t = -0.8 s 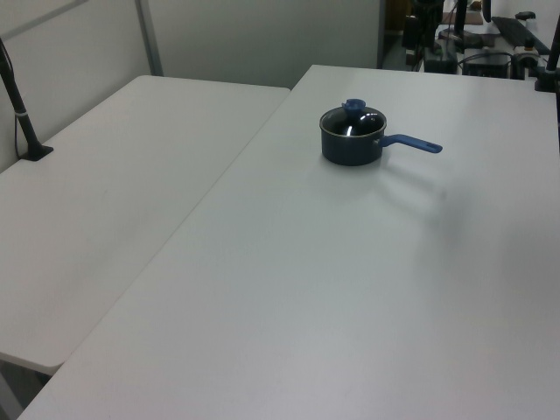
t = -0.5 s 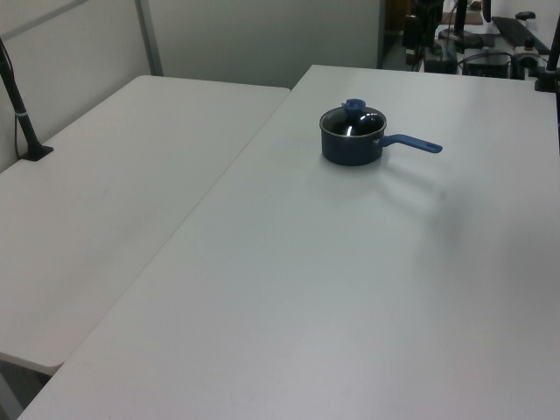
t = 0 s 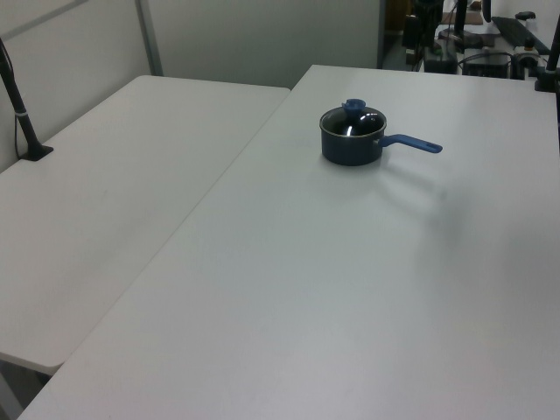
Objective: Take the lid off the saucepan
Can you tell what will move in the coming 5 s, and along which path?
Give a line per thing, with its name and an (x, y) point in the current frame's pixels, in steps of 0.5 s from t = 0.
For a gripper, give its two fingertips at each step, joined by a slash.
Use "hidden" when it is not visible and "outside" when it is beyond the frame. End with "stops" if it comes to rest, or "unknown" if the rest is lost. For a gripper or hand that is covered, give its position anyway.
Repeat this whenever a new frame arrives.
glass lid with blue knob: (353, 120) (353, 120) (353, 120) (353, 120) (353, 120) (353, 120) (353, 120) (353, 121) (353, 119) (358, 118) (382, 120)
gripper: (428, 46)/(412, 64) (432, 46)/(414, 62) (397, 57)/(377, 72) (367, 81)/(345, 92) (361, 92)/(339, 104) (362, 99)/(341, 112) (362, 105)/(344, 118) (361, 107)/(344, 117) (362, 101)/(347, 111) (364, 98)/(349, 108) (377, 80)/(364, 90)

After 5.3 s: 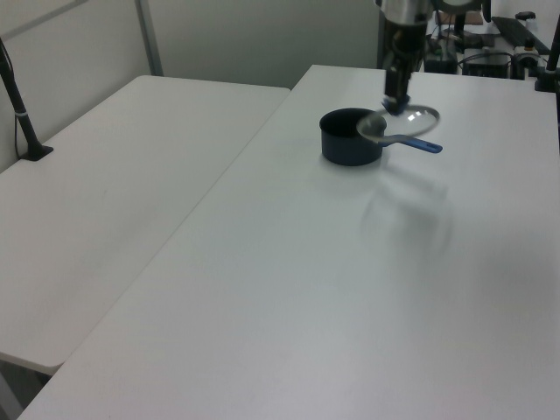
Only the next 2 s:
glass lid with blue knob: (398, 122) (447, 177) (432, 208) (428, 213) (428, 214)
gripper: (402, 99)/(394, 112) (445, 153)/(441, 169) (434, 186)/(431, 203) (430, 166)/(423, 189) (429, 80)/(415, 98)

